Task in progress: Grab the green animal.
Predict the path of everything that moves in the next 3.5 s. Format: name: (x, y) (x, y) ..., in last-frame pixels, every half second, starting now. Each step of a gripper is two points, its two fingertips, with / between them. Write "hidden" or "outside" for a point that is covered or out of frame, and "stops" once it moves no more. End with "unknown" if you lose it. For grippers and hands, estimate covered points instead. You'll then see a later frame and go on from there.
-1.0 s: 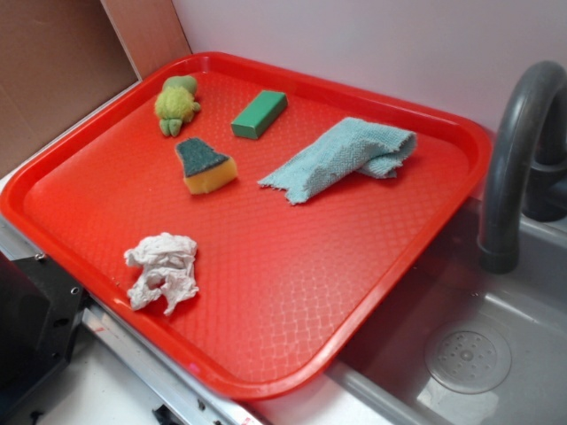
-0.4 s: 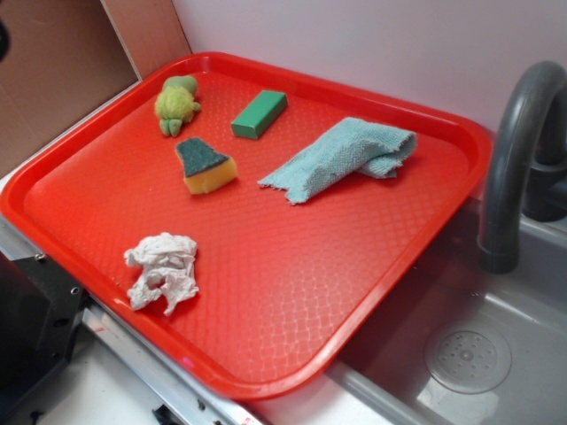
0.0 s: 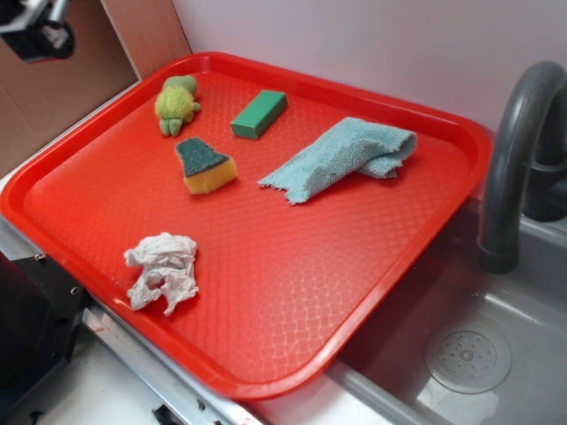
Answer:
green plush animal: (177, 104) (177, 104) (177, 104) (177, 99) (176, 94) (176, 89) (135, 48) (94, 8)
robot's right gripper: outside/(55, 54) (77, 92)/(139, 76) (120, 110)/(178, 96) (130, 120)/(184, 106) (145, 115)/(196, 100) (168, 108)/(200, 99) (147, 76)/(178, 71) (90, 30)/(122, 21)

